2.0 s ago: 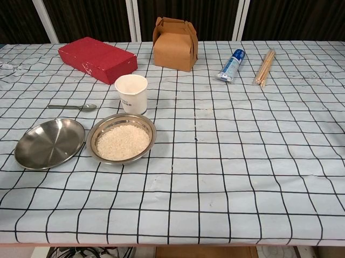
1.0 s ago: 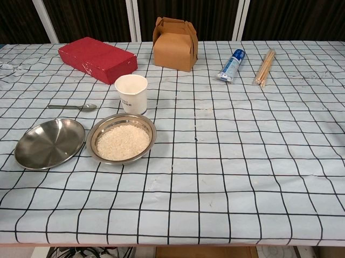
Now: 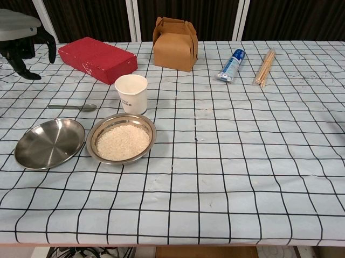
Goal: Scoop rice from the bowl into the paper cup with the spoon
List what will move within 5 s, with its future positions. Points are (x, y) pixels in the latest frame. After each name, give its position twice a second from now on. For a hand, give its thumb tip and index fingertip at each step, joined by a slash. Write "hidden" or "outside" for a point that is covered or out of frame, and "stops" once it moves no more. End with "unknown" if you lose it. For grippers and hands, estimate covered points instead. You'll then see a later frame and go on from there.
clear plastic spoon: (74, 108) (74, 108) (74, 108) (74, 108) (74, 108) (74, 108) (74, 109) (77, 99) (85, 76) (101, 87) (119, 96)
five-fingered robot hand: (40, 78)/(52, 62) (53, 93)/(61, 82) (55, 102)/(61, 94) (61, 109)/(66, 103) (63, 110)/(67, 105) (63, 110)/(67, 105) (64, 110)/(67, 106) (67, 98)/(71, 95) (76, 74)/(80, 70) (94, 75)/(100, 73) (114, 77)/(122, 75)

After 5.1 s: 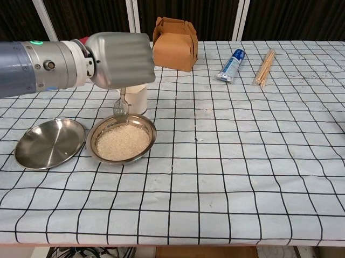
clear plastic spoon: (122, 97) (127, 107) (124, 113) (121, 119) (119, 124) (115, 128) (111, 128) (109, 129) (110, 131) (116, 134) (118, 134)
five-fingered robot hand: (118, 77)/(126, 76) (125, 89)/(133, 88) (124, 96)/(132, 95) (122, 102)/(130, 101) (122, 108)/(130, 107) (116, 111)/(124, 109) (109, 110)/(117, 108) (103, 114)/(111, 110) (102, 116)/(110, 112) (108, 119)/(116, 115) (108, 120)/(117, 116)

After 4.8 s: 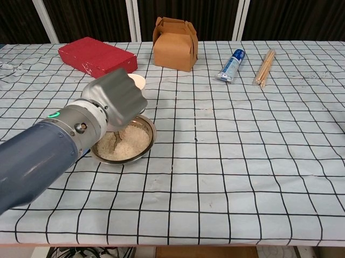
clear plastic spoon: (118, 135) (118, 133) (115, 129) (106, 123) (102, 117) (102, 108) (103, 91) (106, 66) (112, 66) (112, 68) (120, 69)
five-fingered robot hand: (110, 120)/(118, 116) (105, 120)/(114, 116) (102, 116)/(109, 111) (91, 111)/(96, 106) (86, 106)/(90, 101) (85, 99)/(89, 94) (86, 83)/(89, 77) (91, 60)/(94, 54) (97, 61)/(100, 55) (96, 59)/(100, 54) (107, 56)/(113, 53)

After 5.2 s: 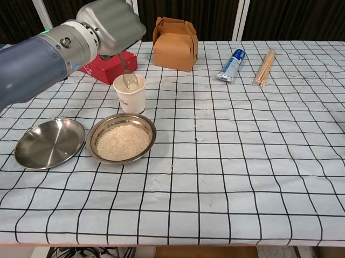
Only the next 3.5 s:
clear plastic spoon: (126, 69) (135, 68) (122, 64) (96, 68) (58, 110) (45, 132) (51, 141) (51, 141)
five-fingered robot hand: (114, 55)/(121, 52) (129, 53)/(136, 51) (113, 50)/(119, 47) (81, 56)/(86, 51) (45, 99)/(49, 95) (31, 128)/(35, 118) (21, 133)/(40, 106) outside

